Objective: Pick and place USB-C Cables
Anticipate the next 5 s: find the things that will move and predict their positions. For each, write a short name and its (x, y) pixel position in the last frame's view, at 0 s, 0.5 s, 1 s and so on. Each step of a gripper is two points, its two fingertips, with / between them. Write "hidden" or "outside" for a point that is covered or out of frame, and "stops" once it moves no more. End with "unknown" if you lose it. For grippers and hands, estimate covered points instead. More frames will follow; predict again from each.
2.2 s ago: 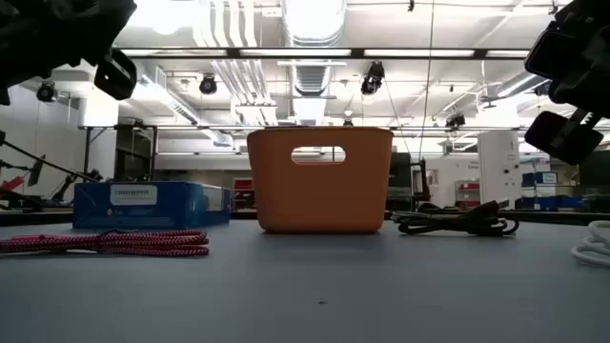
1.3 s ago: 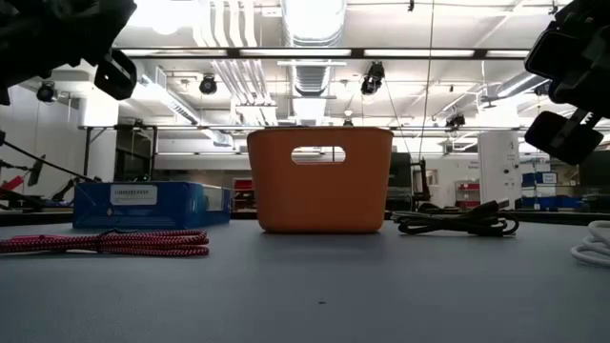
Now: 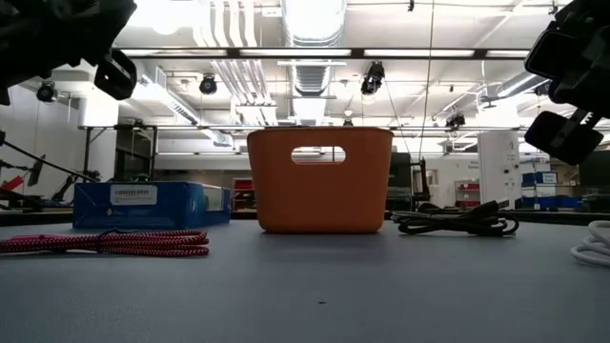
robot's left gripper: (136, 15)/(136, 15) (136, 15)/(136, 15) (136, 15)/(136, 15) outside outside outside outside outside outside (181, 7)/(181, 7) (181, 39)/(181, 39)
robot's right gripper: (602, 83)/(602, 83) (601, 83)/(601, 83) (604, 82)/(604, 83) (590, 84)/(590, 84) (494, 16)/(494, 16) (493, 21)/(493, 21) (448, 65)/(448, 65) (445, 70)/(445, 70) (425, 79)/(425, 79) (419, 110)/(419, 110) (431, 172)/(432, 172)

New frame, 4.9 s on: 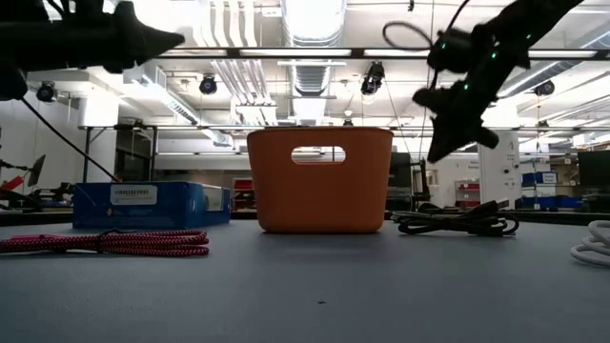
gray bundled cable: (426, 216) (426, 216) (426, 216) (426, 215) (433, 193) (425, 125) (381, 66) (332, 63) (310, 85) (310, 113) (315, 140)
robot's left gripper: (183, 39)/(183, 39) (174, 30)/(174, 30) (173, 29)/(173, 29) (173, 29)/(173, 28) (175, 32)/(175, 31) (175, 27)/(175, 27) (167, 5)/(167, 5) (173, 16)/(173, 16) (172, 30)/(172, 30) stops
robot's right gripper: (430, 160)/(431, 160) (423, 196)/(436, 200) (422, 206)/(435, 210) (430, 232)/(434, 233) (425, 194)/(426, 194) (417, 122)/(417, 123) (371, 64)/(372, 65) (326, 68)/(327, 69) (303, 91)/(305, 92) (305, 136)/(307, 136) (316, 153)/(317, 153)

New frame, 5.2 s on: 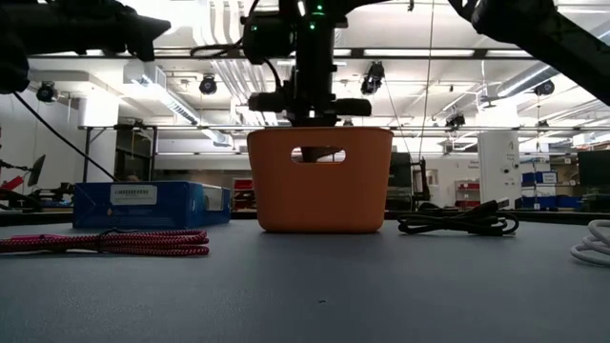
robot's left gripper: (170, 22)/(171, 23) (171, 23)/(171, 23) (171, 23)/(171, 23) (171, 23)/(171, 23) (171, 24)/(171, 24) (175, 29)/(175, 29) (175, 30)/(175, 30) (175, 29)/(175, 29) (175, 26)/(175, 26) (185, 6)/(185, 6) outside
robot's right gripper: (318, 157)/(320, 157) (334, 175)/(335, 175) (320, 185)/(322, 185) (316, 193)/(318, 193) (318, 189)/(319, 189) (322, 190)/(323, 190) (322, 190)/(323, 191) (320, 190)/(323, 191) (314, 174)/(322, 175) (317, 90)/(319, 92) (352, 80)/(353, 82)

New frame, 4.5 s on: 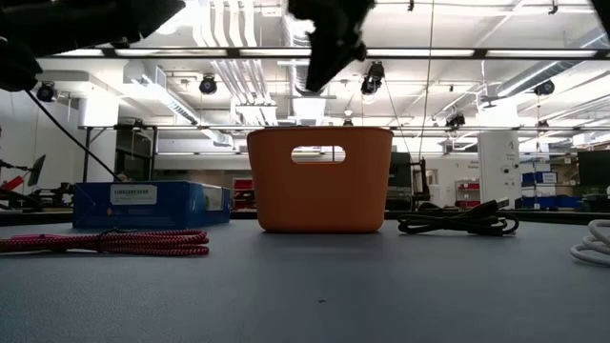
red braided cable: (101, 243) (101, 243) (101, 243) (101, 243) (101, 243) (101, 243) (101, 243) (102, 242) (103, 242) (122, 195) (164, 99)
robot's left gripper: (185, 3)/(185, 3) outside outside (186, 56)/(186, 56) (130, 89)/(130, 89) (116, 167)/(116, 167) (106, 217)/(86, 210) (113, 240)/(79, 240) (113, 246)/(97, 249) (130, 219)/(129, 219) (169, 83)/(169, 80)
robot's right gripper: (319, 87)/(321, 88) (354, 78)/(355, 79) (378, 36)/(378, 38) (392, 7)/(392, 9) outside outside outside outside outside outside outside/(429, 1)

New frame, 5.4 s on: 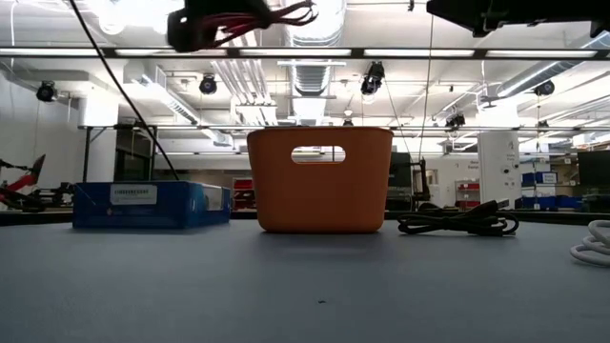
red braided cable: (250, 22) (306, 28) (329, 61) (339, 97) (326, 131) hidden hidden hidden hidden hidden hidden
robot's left gripper: (266, 20)/(266, 18) (315, 21)/(315, 20) (335, 59)/(336, 58) (333, 109)/(334, 108) (327, 141)/(329, 140) (322, 155)/(323, 155) (311, 177)/(312, 176) (320, 179)/(322, 179) (321, 181)/(323, 180) (321, 180)/(326, 177) (320, 176)/(330, 170)

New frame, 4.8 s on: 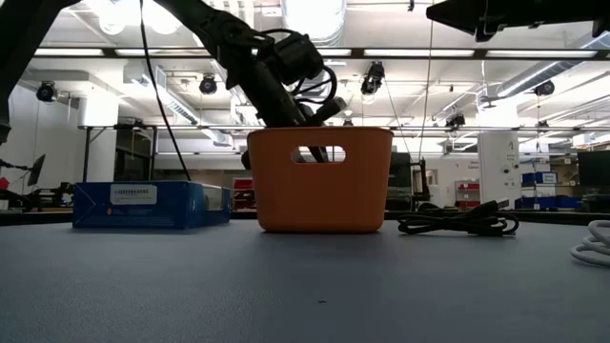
black bundled cable: (458, 221) (458, 221) (458, 221) (458, 221) (458, 221) (458, 221) (458, 221) (478, 221) (450, 129) (423, 38) hidden
robot's left gripper: (318, 180)/(328, 174) (322, 146)/(331, 139) (326, 65)/(329, 57) (289, 34)/(290, 25) (285, 39)/(285, 30) (285, 37)/(286, 28) (286, 32)/(287, 23) (286, 32)/(287, 22) (287, 29)/(287, 20) (288, 12)/(288, 1) outside
robot's right gripper: (428, 13)/(428, 15) (428, 38)/(428, 41) (434, 76)/(434, 80) (455, 138)/(454, 142) (462, 180)/(461, 180) (460, 199)/(457, 200) (472, 231)/(466, 230) (484, 218)/(482, 218) (473, 97)/(470, 101) outside outside

